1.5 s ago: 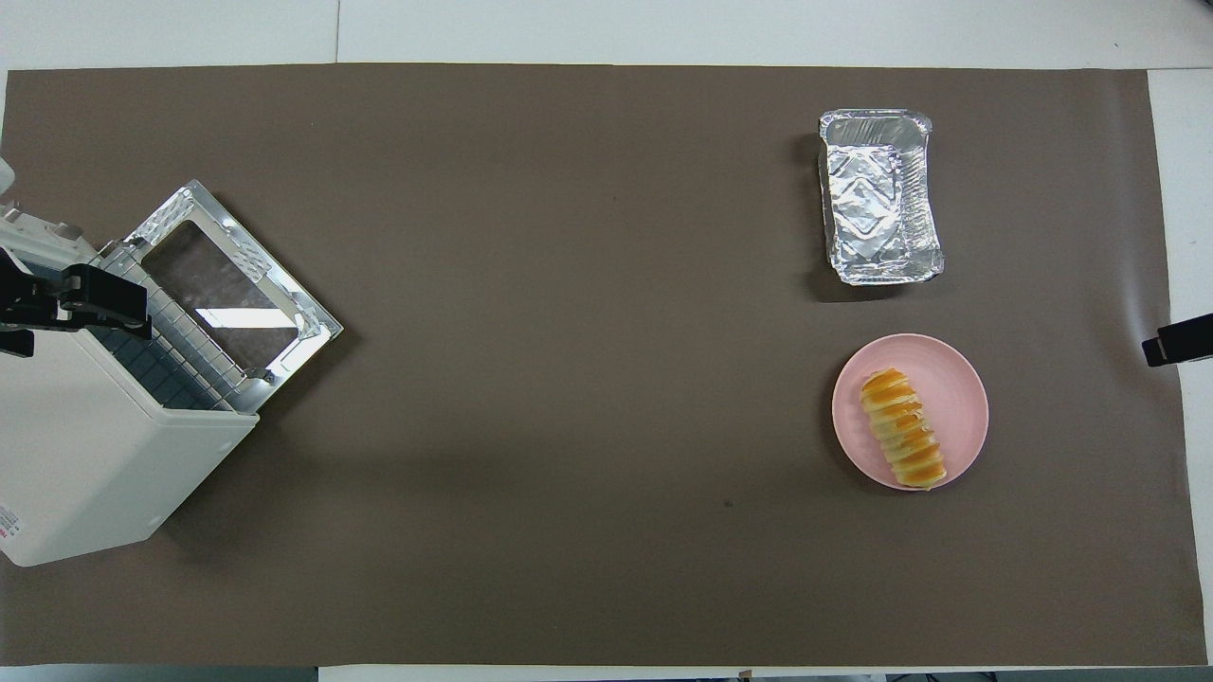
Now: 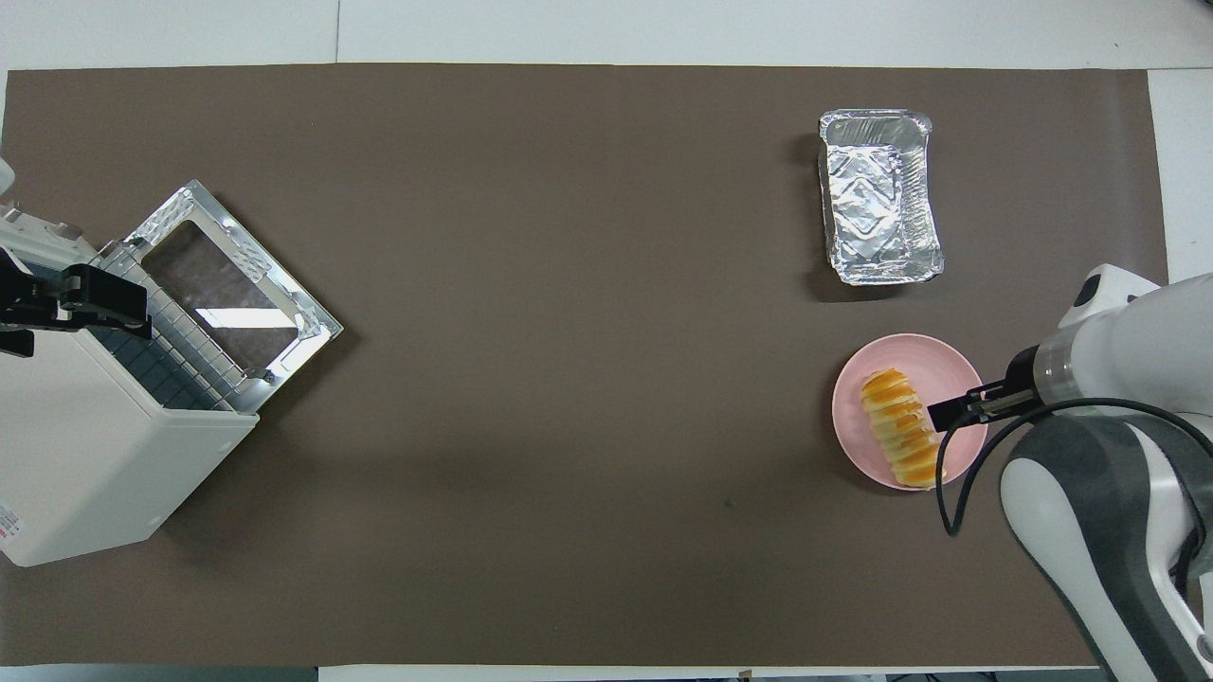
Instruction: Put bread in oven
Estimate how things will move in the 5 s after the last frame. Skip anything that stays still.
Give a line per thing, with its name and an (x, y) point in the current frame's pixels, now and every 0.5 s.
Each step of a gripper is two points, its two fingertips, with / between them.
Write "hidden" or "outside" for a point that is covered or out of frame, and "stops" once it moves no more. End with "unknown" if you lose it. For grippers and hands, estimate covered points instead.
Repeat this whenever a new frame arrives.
golden ridged bread roll: (902, 428) (902, 428) (902, 428) (902, 428) (943, 391) (953, 312) (922, 244) (897, 209) (881, 202) stops
robot's right gripper: (1022, 392)/(944, 415) (940, 375)/(875, 400) (908, 372)/(857, 397) (886, 382)/(875, 387) (916, 363)/(909, 366) (948, 256)/(940, 259) (917, 185)/(909, 186) (899, 164)/(892, 164) (891, 151)/(883, 151) (916, 157)/(863, 157) (959, 159)/(892, 165)

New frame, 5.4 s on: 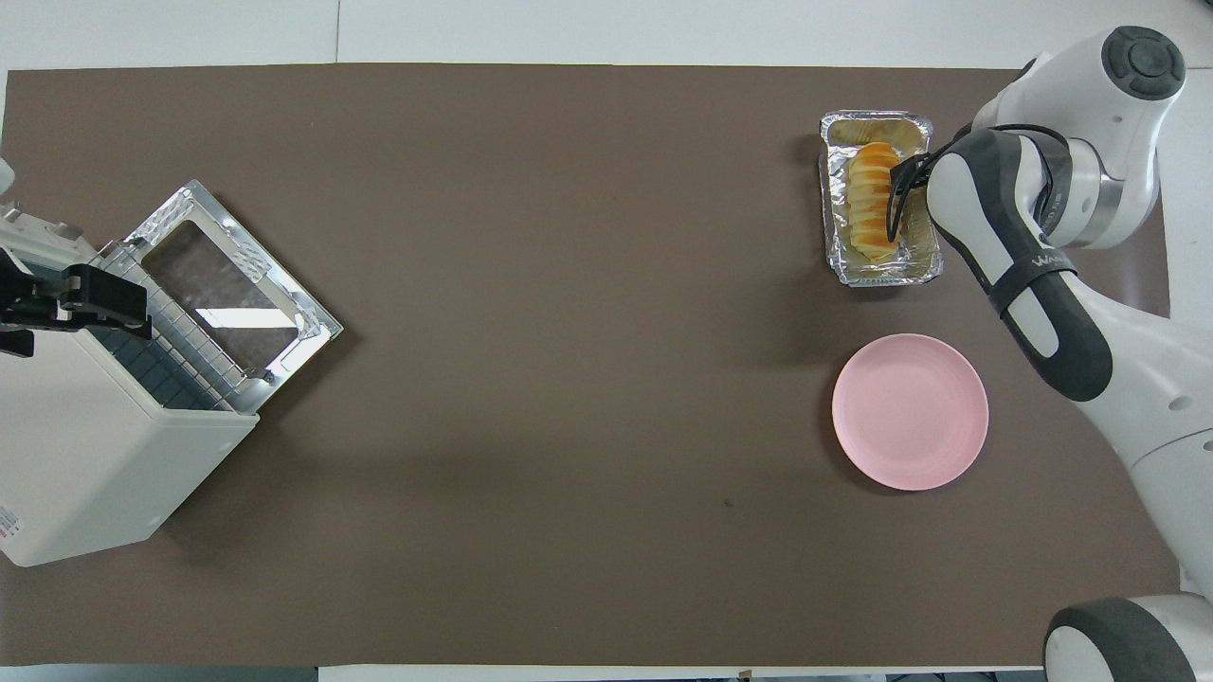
golden ridged bread roll: (874, 199) (874, 199) (881, 216) (783, 229) (617, 282) (557, 314) stops
aluminium foil tray: (879, 197) (881, 197) (881, 214) (786, 225) (612, 277) (548, 316) stops
robot's left gripper: (137, 326)/(25, 342) (137, 326)/(25, 342) (137, 326)/(25, 342) (137, 326)/(25, 342) (137, 326)/(25, 342) (137, 326)/(25, 342) (137, 326)/(25, 342) (137, 326)/(25, 342) (137, 326)/(25, 342) (150, 327)/(38, 341) (223, 318)/(114, 322)
robot's right gripper: (961, 176)/(899, 185) (927, 184)/(911, 187) (921, 193)/(921, 193) (835, 201)/(833, 201) (642, 263)/(641, 263) (598, 300)/(597, 300) (605, 309)/(586, 307) (709, 265)/(638, 248) (938, 210)/(856, 209) (1112, 257)/(1019, 268) (1177, 340)/(1078, 349)

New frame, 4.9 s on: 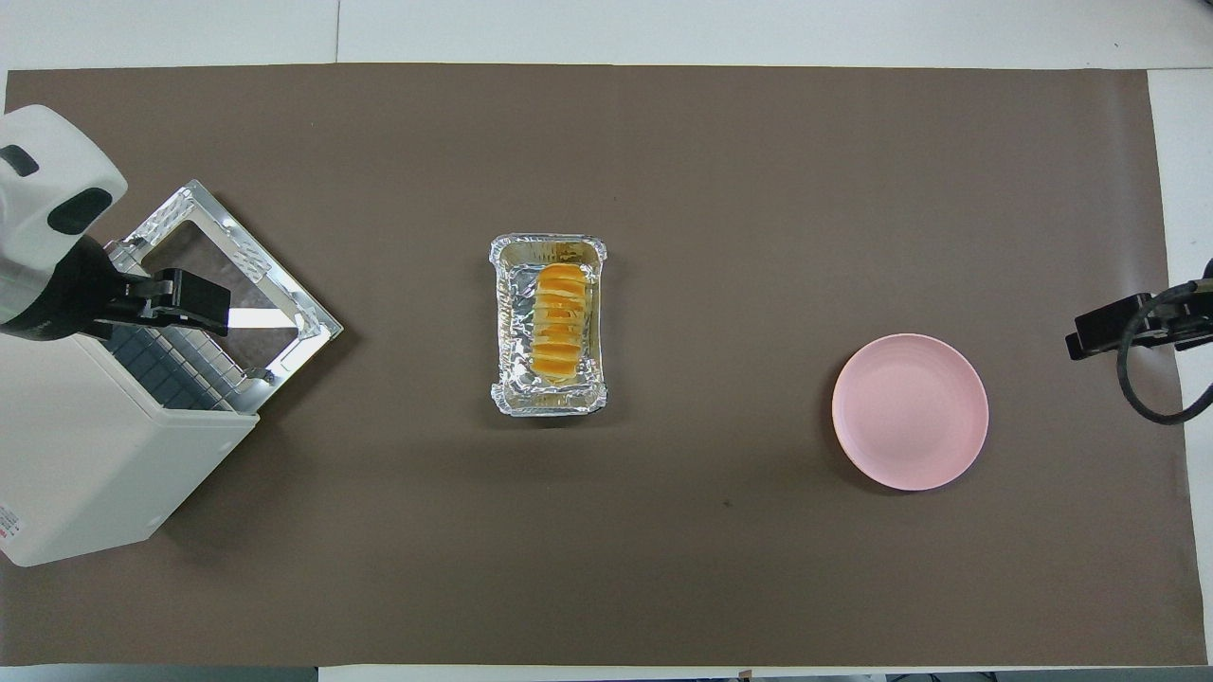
golden ridged bread roll: (557, 322) (557, 322) (557, 322) (557, 322) (557, 322) (542, 312) (413, 260) (243, 243) (181, 279) (152, 325) (139, 332)
aluminium foil tray: (548, 324) (548, 324) (548, 324) (548, 324) (548, 324) (534, 314) (403, 266) (231, 250) (171, 281) (145, 320) (131, 323)
robot's left gripper: (214, 322)/(104, 326) (396, 290)/(314, 290) (582, 293)/(507, 298) (636, 327)/(570, 332) (628, 337)/(588, 341) (579, 333)/(578, 333) (483, 262)/(481, 263) (258, 211)/(257, 213) (224, 266)/(223, 267) (197, 306)/(196, 307) (178, 314)/(178, 315)
robot's right gripper: (1175, 336)/(1075, 345) (1180, 332)/(1078, 344) (1199, 317)/(1094, 328) (1194, 320)/(1090, 331) stops

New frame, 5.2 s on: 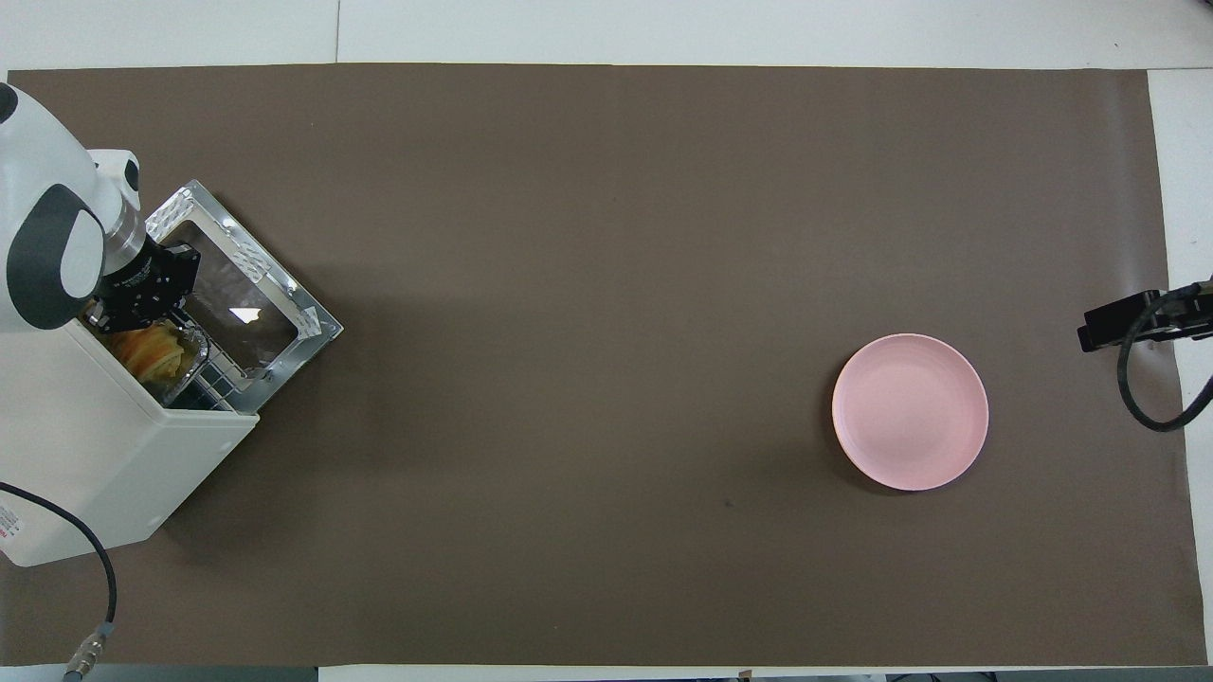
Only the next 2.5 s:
robot's left gripper: (174, 315)/(173, 316) (201, 280)/(147, 319) (190, 200)/(110, 244) (107, 262)/outside (54, 344)/outside (93, 343)/outside

